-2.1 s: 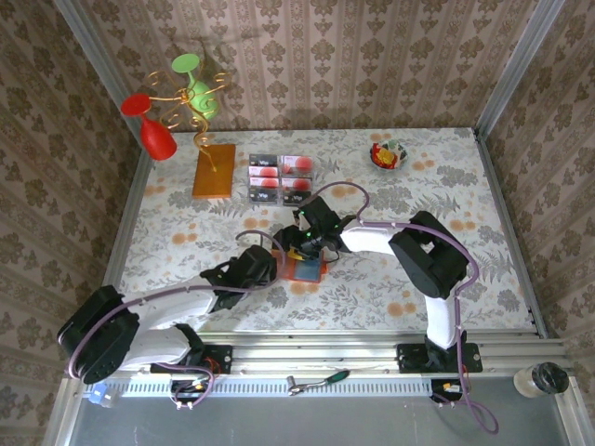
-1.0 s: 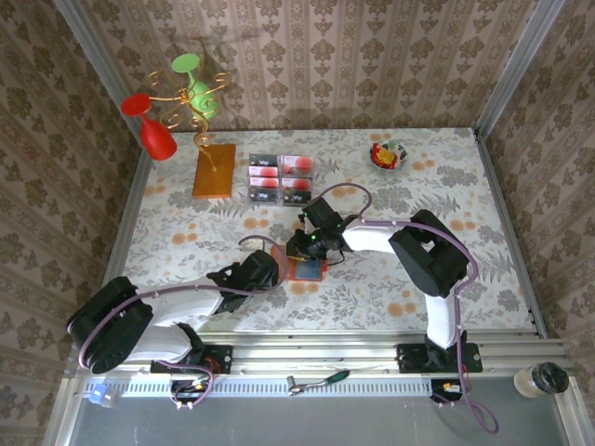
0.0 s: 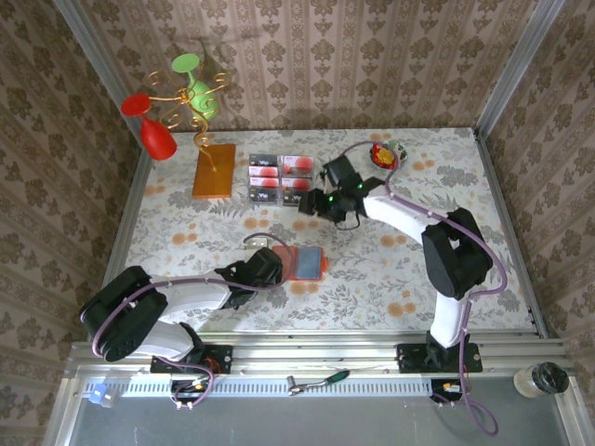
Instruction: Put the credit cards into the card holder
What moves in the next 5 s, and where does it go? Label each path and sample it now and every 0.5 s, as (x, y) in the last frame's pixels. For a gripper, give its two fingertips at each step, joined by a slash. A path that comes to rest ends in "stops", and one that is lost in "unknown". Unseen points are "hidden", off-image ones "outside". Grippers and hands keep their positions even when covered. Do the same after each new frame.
clear acrylic card stand: (281, 179) (281, 179) (282, 179) (283, 179) (299, 180) (303, 181) (303, 181) (304, 181) (308, 182) (314, 184) (327, 195)
black VIP credit card: (297, 176) (297, 175) (298, 175) (298, 175) (315, 175) (320, 176) (320, 176) (321, 176) (324, 177) (330, 180) (343, 192)
robot's right gripper: (302, 210)/(317, 215) (310, 185)/(328, 188) (309, 187)/(328, 188) (313, 188)/(331, 189) (332, 187)/(350, 190) (352, 207)/(370, 210) (345, 185)/(363, 189) (335, 185)/(353, 189) (335, 185)/(352, 189) (346, 191)/(363, 195) (358, 204)/(375, 209)

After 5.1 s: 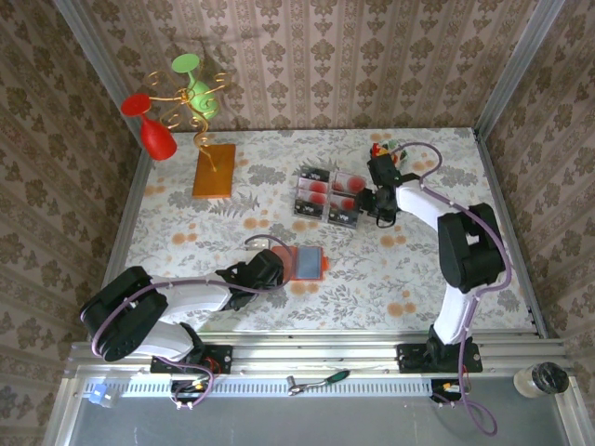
clear acrylic card stand: (330, 197) (338, 206) (338, 206) (338, 206) (338, 206) (338, 206) (338, 206) (347, 200) (352, 195) stops
black VIP credit card: (346, 194) (355, 206) hidden hidden hidden hidden hidden hidden hidden hidden (295, 253)
robot's right gripper: (360, 209)/(377, 214) (369, 218)/(387, 224) (347, 208)/(366, 206) (351, 209)/(365, 205) (348, 206)/(362, 201) (348, 206)/(362, 201) (350, 205)/(359, 202) (357, 200)/(358, 200) (354, 196)/(355, 196) (313, 217)/(314, 217) (298, 249)/(298, 249)

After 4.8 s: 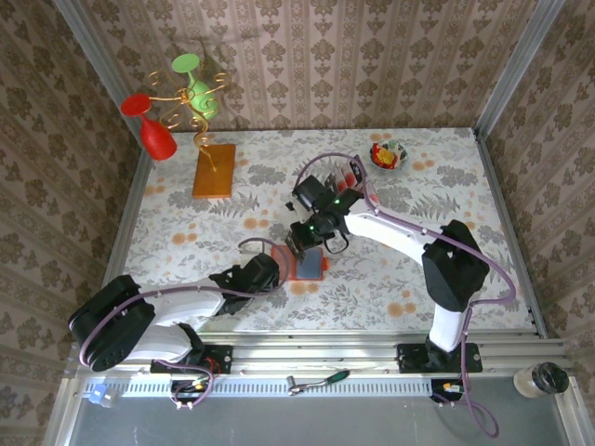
black VIP credit card: (295, 248) (297, 259) (297, 260) (297, 260) (301, 249) (301, 249) (299, 248) (300, 251) (299, 252) (298, 254) (299, 258)
robot's right gripper: (298, 242)/(299, 242) (299, 254)/(299, 254) (299, 255)/(299, 254) (299, 255)/(299, 255) (305, 243)/(306, 243) (307, 248)/(308, 248) (304, 245)/(305, 245) (305, 248)/(305, 248) (304, 250)/(305, 250) (303, 253)/(304, 253) (305, 257)/(306, 257)

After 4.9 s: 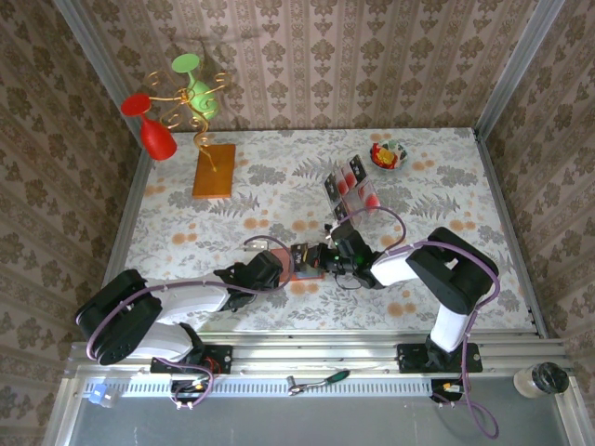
black VIP credit card: (299, 257) (299, 260) (300, 262) (300, 264) (297, 263) (293, 263) (290, 264) (288, 264) (285, 265) stops
robot's right gripper: (305, 257)/(306, 257) (306, 260)/(306, 260) (305, 262)/(306, 262) (306, 263)/(306, 263) (301, 262)/(302, 262) (303, 256)/(310, 257) (300, 259)/(304, 259) (292, 260)/(296, 261) (291, 261)/(295, 261) (285, 262)/(289, 263) (285, 263)/(289, 263)

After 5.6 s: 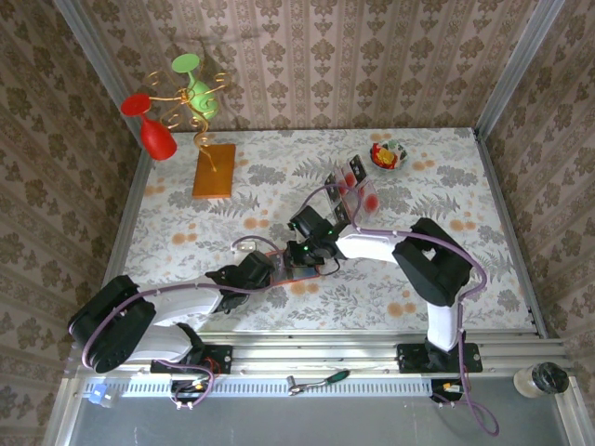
robot's right gripper: (287, 263)/(290, 263) (282, 266)/(284, 266) (280, 267)/(283, 267) (283, 263)/(286, 263) (284, 268)/(287, 268) (282, 269)/(284, 268) (290, 261)/(293, 261) (302, 265)/(305, 265) (296, 260)/(299, 260) (283, 268)/(285, 267) (280, 266)/(283, 266)

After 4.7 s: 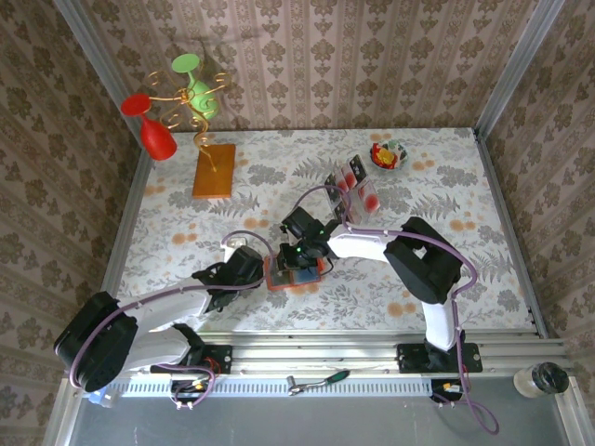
robot's left gripper: (232, 267)/(254, 266) (238, 269)/(260, 269) (239, 270)/(261, 269) (238, 269)/(260, 269) (238, 269)/(260, 269) (237, 265)/(259, 264) (259, 250)/(282, 250) (271, 260)/(293, 260) (270, 263)/(293, 263) (268, 266)/(289, 268) (269, 266)/(288, 267)
robot's right gripper: (281, 266)/(284, 266) (280, 266)/(283, 266) (285, 256)/(288, 256) (289, 261)/(292, 261) (286, 266)/(288, 266) (287, 256)/(291, 256) (302, 246)/(306, 246) (305, 253)/(308, 253) (301, 255)/(305, 255) (300, 257)/(303, 257) (299, 250)/(309, 251)

